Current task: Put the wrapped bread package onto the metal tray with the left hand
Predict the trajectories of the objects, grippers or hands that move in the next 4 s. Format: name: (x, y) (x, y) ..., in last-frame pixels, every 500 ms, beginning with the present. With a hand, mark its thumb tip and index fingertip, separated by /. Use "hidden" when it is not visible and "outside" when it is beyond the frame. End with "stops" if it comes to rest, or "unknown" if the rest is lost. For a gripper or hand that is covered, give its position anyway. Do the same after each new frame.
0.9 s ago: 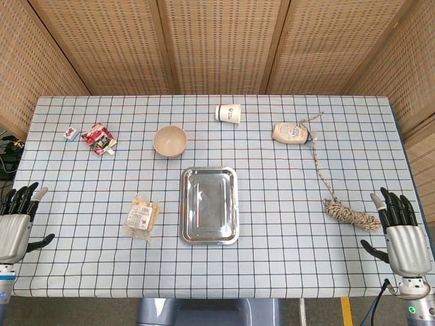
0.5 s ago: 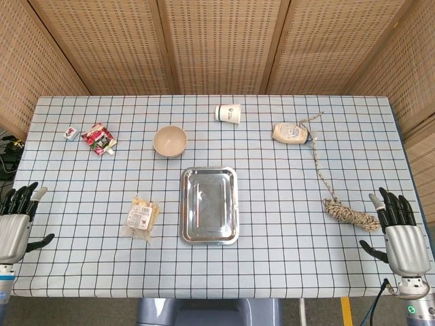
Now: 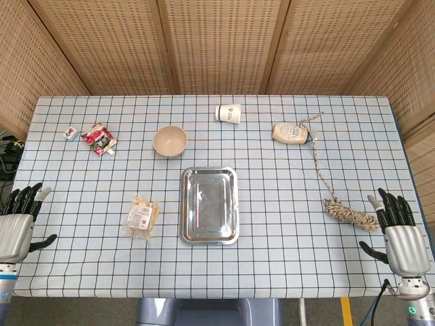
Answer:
wrapped bread package: (141, 219) (141, 219) (141, 219) (141, 219) (148, 213) (176, 202) (206, 207) (209, 209) (209, 209)
left robot hand: (56, 236)/(50, 189) (83, 231)/(84, 184) (119, 233)/(129, 190) (136, 236)/(148, 196) (144, 228)/(153, 195) (169, 217)/(180, 184) (193, 218)/(208, 184) (164, 218)/(178, 176) (94, 225)/(94, 181)
right robot hand: (360, 242)/(368, 196) (359, 242)/(367, 198) (359, 242)/(368, 198) (362, 240)/(373, 197) (362, 239)/(372, 197) (363, 238)/(374, 196) (369, 235)/(383, 194) (366, 238)/(378, 195) (362, 240)/(374, 194)

